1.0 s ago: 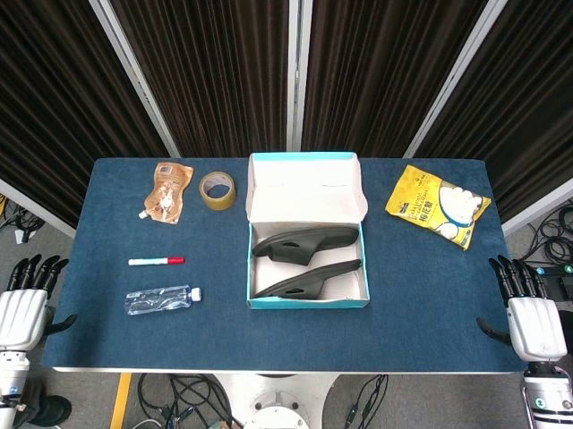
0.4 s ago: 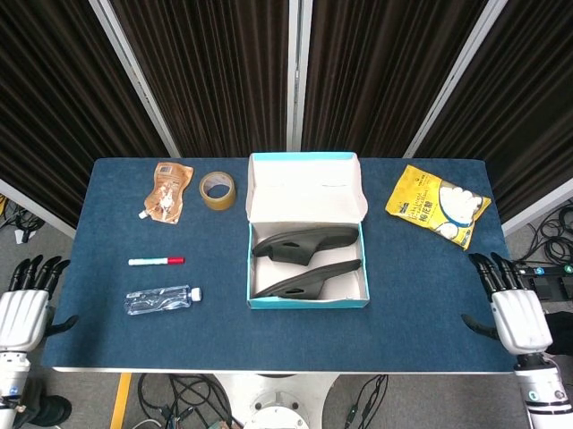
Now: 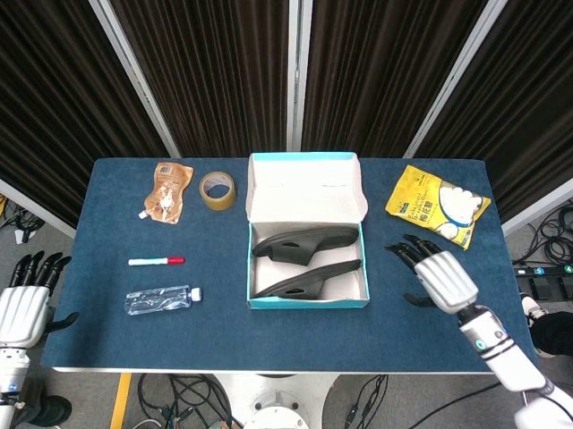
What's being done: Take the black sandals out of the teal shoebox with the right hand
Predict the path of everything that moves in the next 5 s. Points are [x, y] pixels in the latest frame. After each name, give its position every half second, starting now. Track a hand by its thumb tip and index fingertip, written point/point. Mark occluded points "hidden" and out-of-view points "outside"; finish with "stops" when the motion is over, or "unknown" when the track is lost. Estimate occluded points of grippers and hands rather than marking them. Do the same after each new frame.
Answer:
black sandal: [307, 281] [307, 281] [307, 281] [310, 282] [316, 265] [330, 239] [393, 235] [403, 236] [386, 227] [382, 224] [381, 225]
right hand: [404, 295]/[386, 247] [335, 283]/[303, 250] [327, 288]/[304, 266] [326, 286]/[304, 266] [335, 272]/[316, 252] [362, 245]/[350, 224] [419, 253]/[415, 228] [422, 252]/[423, 236] [405, 249]/[406, 227] [409, 268]/[416, 224] [397, 280]/[390, 222]

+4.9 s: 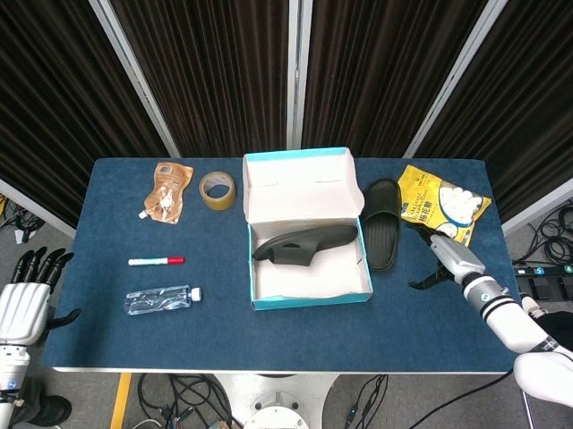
black sandal: [304, 245] [304, 245] [304, 245] [304, 245] [304, 251] [299, 252] [287, 247] [278, 265] [285, 331] [285, 343] [292, 341]
right hand: [409, 284]/[406, 224] [349, 263]/[323, 214] [326, 254]/[297, 223] [321, 253]/[294, 228] [319, 255]/[292, 231] [315, 254]/[288, 232] [307, 246]/[283, 227] [303, 259]/[279, 240] [306, 316]/[282, 304] [304, 334]/[278, 317] [304, 336]/[280, 319]

